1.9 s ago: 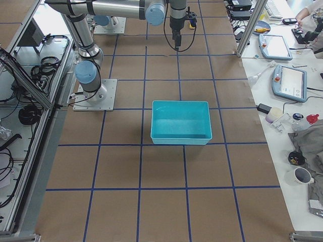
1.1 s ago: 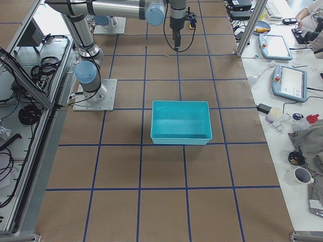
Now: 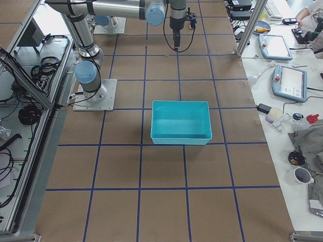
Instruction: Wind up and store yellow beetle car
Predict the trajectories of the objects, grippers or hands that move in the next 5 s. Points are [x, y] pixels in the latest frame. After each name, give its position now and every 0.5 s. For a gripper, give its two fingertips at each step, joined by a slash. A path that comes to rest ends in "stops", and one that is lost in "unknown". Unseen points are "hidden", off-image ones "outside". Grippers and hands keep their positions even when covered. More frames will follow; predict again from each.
robot's left gripper: outside outside outside outside outside outside outside/[183, 4] [195, 9]/[185, 10] [197, 18]/[187, 17] [198, 23]/[188, 22] [198, 25]/[189, 24]

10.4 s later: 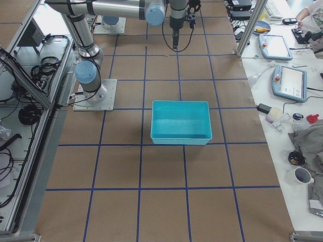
yellow beetle toy car: [190, 17] [190, 17] [190, 17] [190, 21] [190, 29] [190, 37] [190, 50] [190, 63] [189, 76] stops
robot's left gripper: [194, 20]/[190, 19] [194, 19]/[190, 19] [194, 19]/[190, 18] [194, 19]/[189, 18] [197, 17]/[188, 16] [197, 17]/[188, 16] [197, 16]/[187, 16] [196, 10]/[187, 11] outside/[183, 4] outside outside
robot's right gripper: [175, 38]/[175, 49] [175, 38]/[175, 49] [175, 38]/[175, 49] [175, 38]/[175, 49] [175, 39]/[175, 49] [175, 40]/[174, 50] [175, 40]/[174, 50] [175, 40]/[174, 51] [175, 45]/[175, 55] [177, 49]/[180, 59] [184, 56]/[195, 62]

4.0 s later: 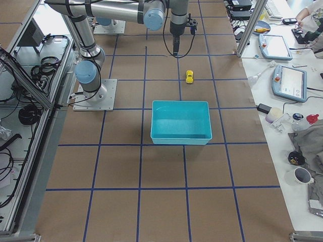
yellow beetle toy car: [189, 77] [189, 77] [189, 77] [189, 77] [189, 77] [189, 77] [188, 77] [192, 75] [196, 74] [191, 88] [186, 103]
robot's left gripper: outside/[183, 3] outside outside outside stops
robot's right gripper: [175, 45]/[175, 55] [177, 49]/[181, 59] [185, 56]/[195, 63] [186, 65]/[198, 68] [186, 70]/[199, 72] [182, 73]/[194, 76] [183, 76]/[192, 77] [191, 71]/[197, 71] [193, 72]/[201, 73] [190, 92]/[198, 93] [184, 105]/[191, 107]

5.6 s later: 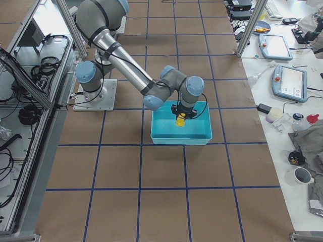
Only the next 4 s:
robot's right gripper: [177, 117]/[184, 119] [176, 120]/[183, 122] [174, 118]/[187, 123] [175, 108]/[188, 117] [175, 85]/[179, 98] [178, 64]/[179, 76] [177, 51]/[178, 61] [175, 40]/[176, 51] [173, 37]/[173, 47]

